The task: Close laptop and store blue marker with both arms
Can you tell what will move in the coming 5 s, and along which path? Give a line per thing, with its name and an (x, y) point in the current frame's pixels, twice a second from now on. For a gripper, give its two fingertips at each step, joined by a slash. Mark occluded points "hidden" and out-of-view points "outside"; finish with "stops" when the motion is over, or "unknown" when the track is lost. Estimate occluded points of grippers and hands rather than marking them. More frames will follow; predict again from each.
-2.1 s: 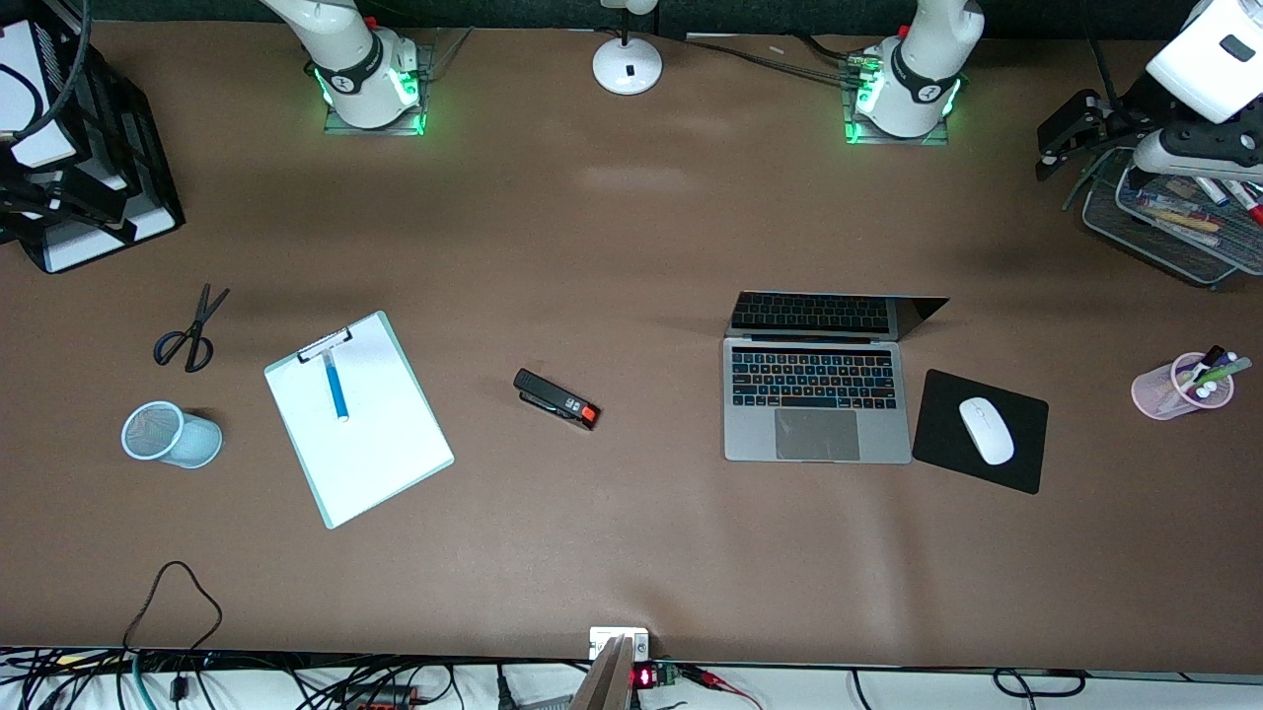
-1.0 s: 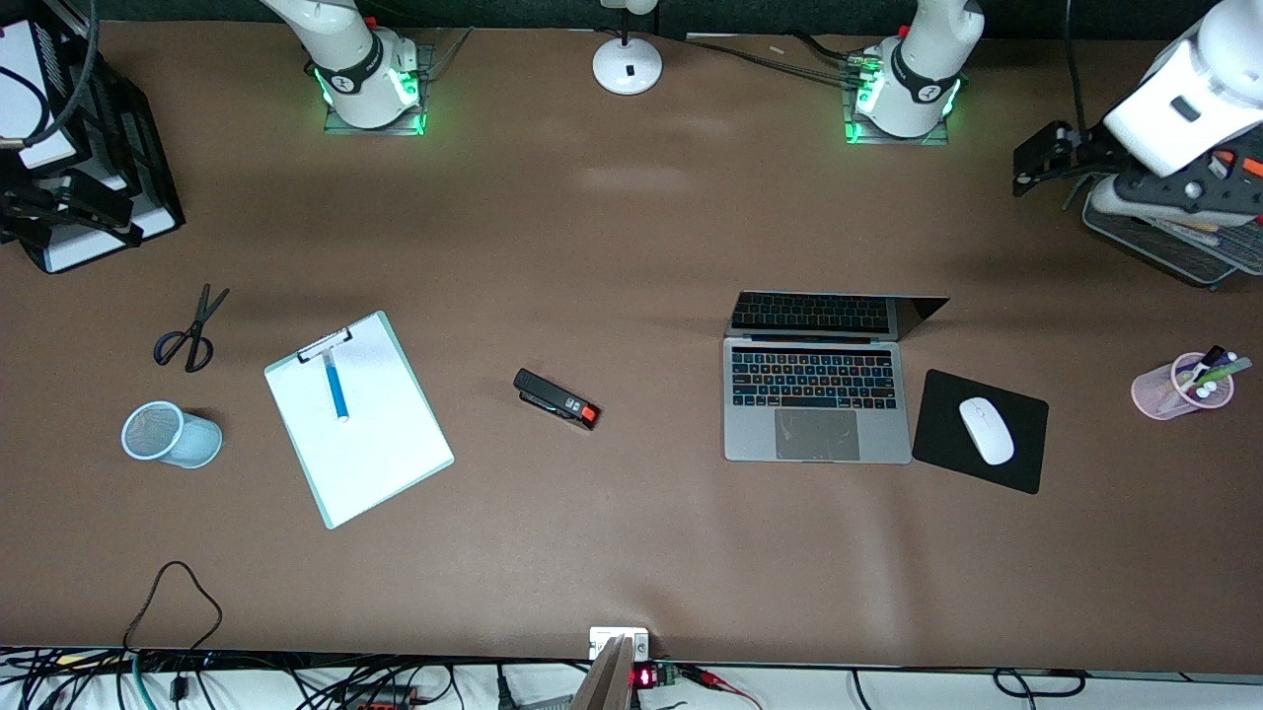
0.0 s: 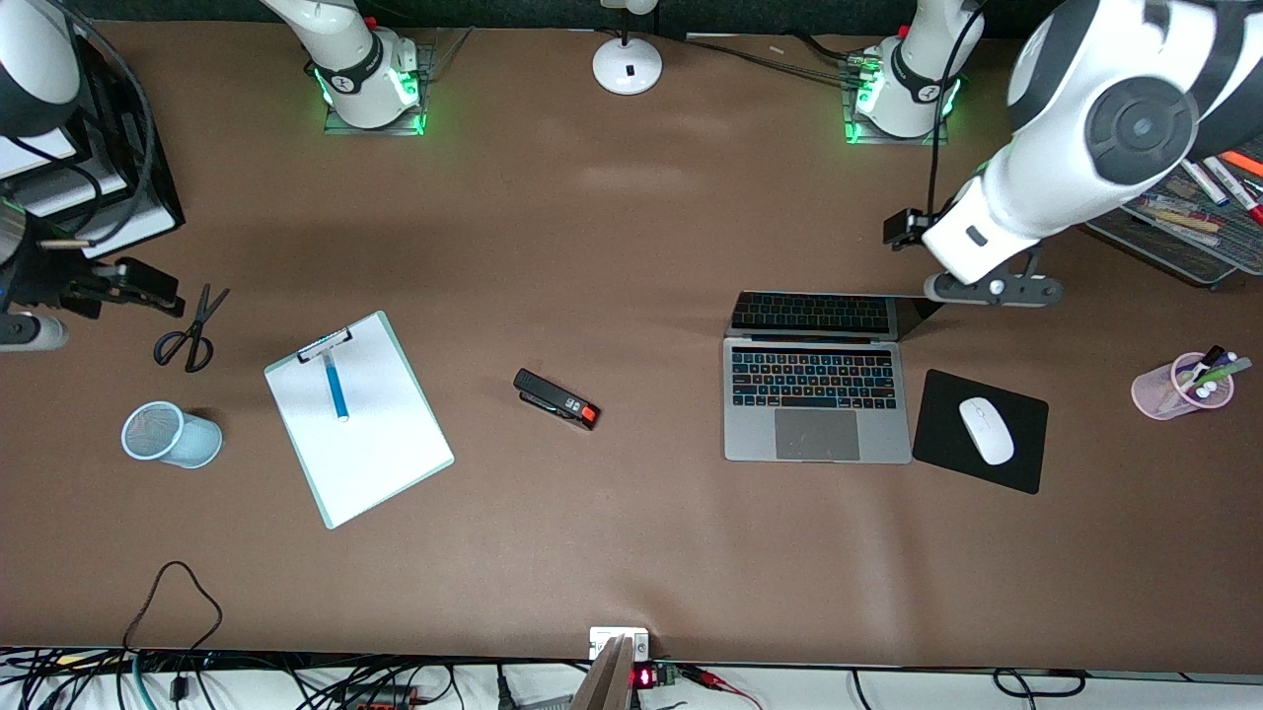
robot's left gripper: (896, 245)/(966, 248) (862, 253)/(928, 253) (847, 267)/(910, 266) (837, 287)/(897, 286) (831, 297)/(890, 296) (824, 316)/(883, 315) (814, 341)/(872, 339) (807, 360)/(862, 359) (799, 380)/(854, 378) (803, 391)/(857, 391) (799, 401)/(853, 401)
robot's right gripper: (102, 313)/(178, 311) (198, 382)/(266, 376) (252, 412)/(314, 399) (282, 428)/(337, 411) (303, 435)/(351, 418) (319, 422)/(352, 409) (319, 418)/(347, 406) (321, 417)/(344, 406) (324, 416)/(345, 406) (329, 414)/(343, 408) (335, 412)/(345, 408)

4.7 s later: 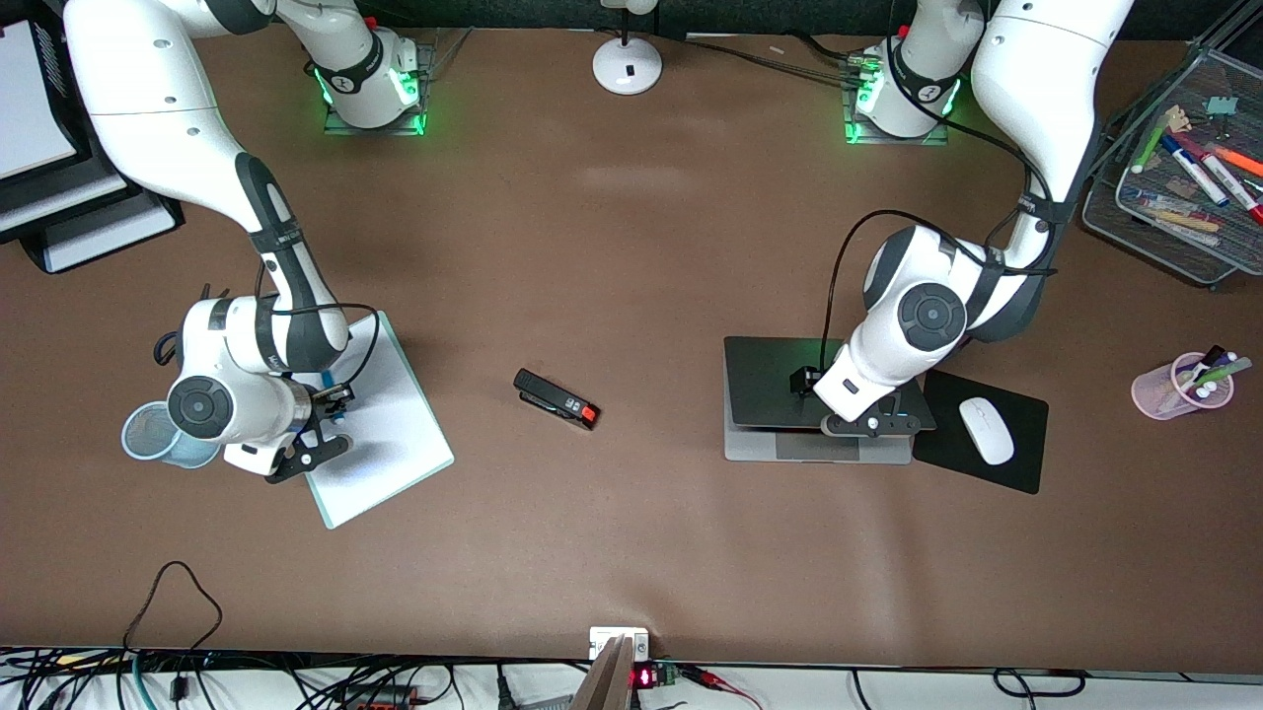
blue marker: (335, 385) (313, 393) (290, 401) (261, 415) (229, 431) (198, 447) (181, 448) (164, 419) (139, 395) (125, 384) (131, 387)
robot's left gripper: (803, 394)/(858, 395) (796, 405)/(849, 406) (791, 411)/(844, 411) (790, 419)/(842, 419) (806, 426)/(862, 426) (827, 409)/(886, 404) (832, 393)/(892, 383) (834, 378)/(895, 367) (834, 371)/(895, 359) stops
robot's right gripper: (330, 413)/(341, 408) (338, 413)/(347, 409) (309, 430)/(319, 426) (254, 442)/(266, 435) (211, 458)/(224, 449) (206, 465)/(218, 454) (184, 464)/(193, 452) (166, 425)/(173, 412) (134, 391)/(140, 378) stops

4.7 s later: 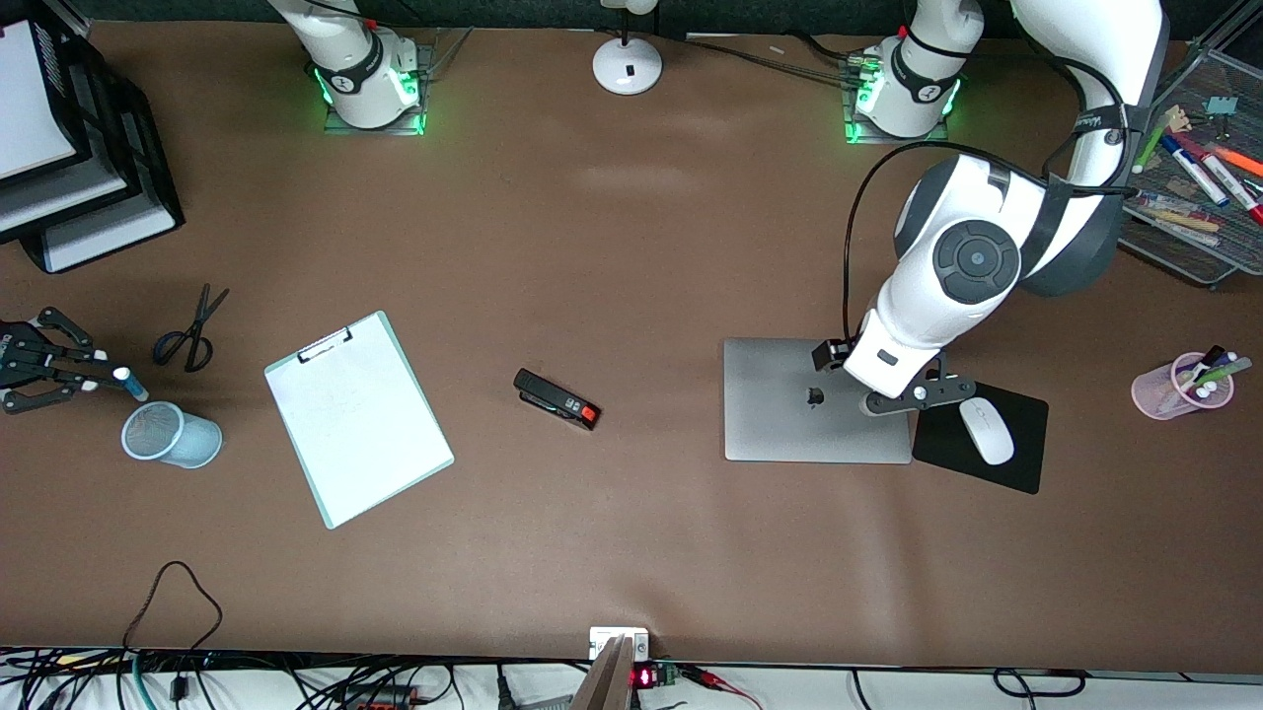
blue marker: (130, 383) (132, 391) (134, 400) (136, 407) (138, 409) (150, 414) (158, 415) (158, 419) (169, 432) (174, 444) (174, 444)
robot's left gripper: (829, 368)/(891, 356) (825, 367)/(886, 356) (821, 366)/(882, 355) (821, 366)/(883, 356) (851, 356)/(916, 344) (898, 335)/(970, 327) (946, 317)/(1024, 306) (990, 301)/(1073, 290) (1022, 282)/(1109, 269) (1022, 265)/(1112, 260) (1073, 228)/(1170, 230)
robot's right gripper: (130, 385)/(134, 373) (122, 390)/(126, 379) (126, 401)/(130, 390) (132, 406)/(136, 395) (134, 409)/(138, 397) (147, 413)/(151, 402) (157, 411)/(160, 401) (154, 418)/(158, 407) (145, 429)/(155, 406) (112, 448)/(139, 392) (53, 443)/(86, 379)

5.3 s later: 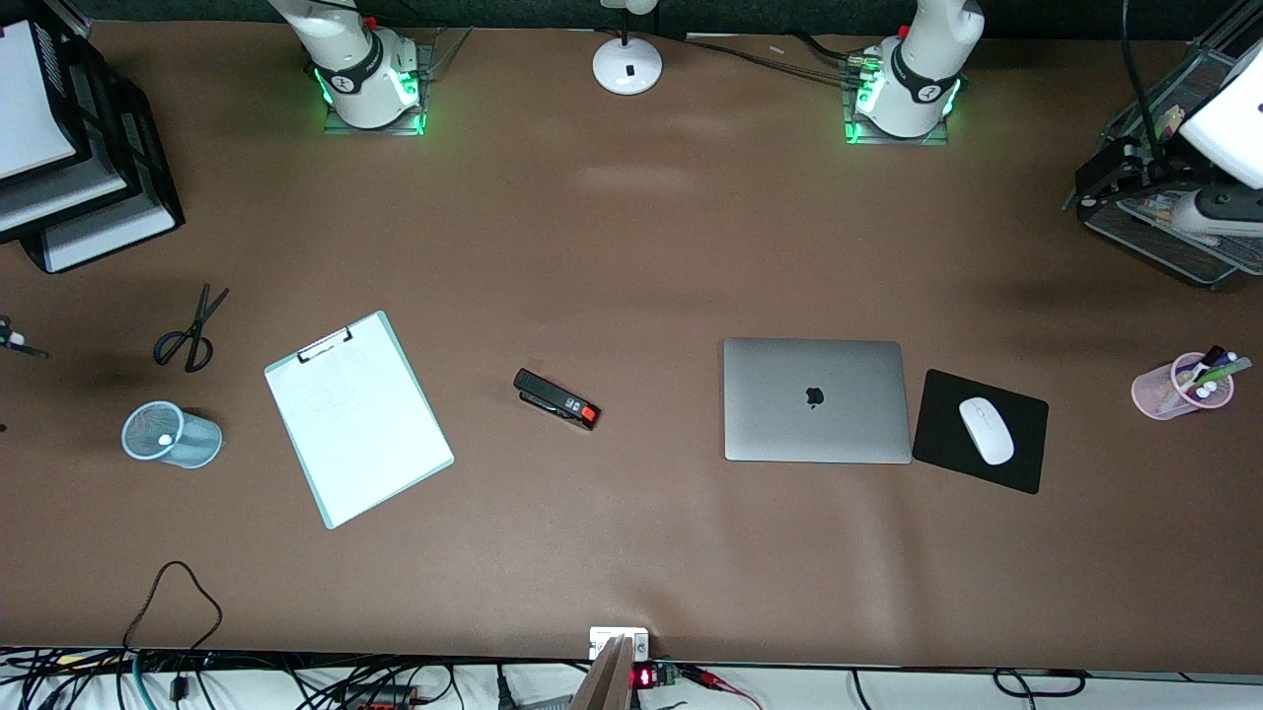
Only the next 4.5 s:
robot's left gripper: (1082, 213)/(1178, 219) (1076, 185)/(1168, 190) (1073, 183)/(1161, 192) (1061, 185)/(1148, 197) (1056, 195)/(1142, 207) (1050, 202)/(1136, 215) (1045, 210)/(1130, 223) stops
robot's right gripper: (13, 426)/(51, 359) (9, 389)/(52, 321) (72, 371)/(120, 312) (113, 346)/(177, 307) (125, 294)/(197, 288) outside/(78, 261) (6, 247)/(89, 256) (6, 224)/(89, 232) stops

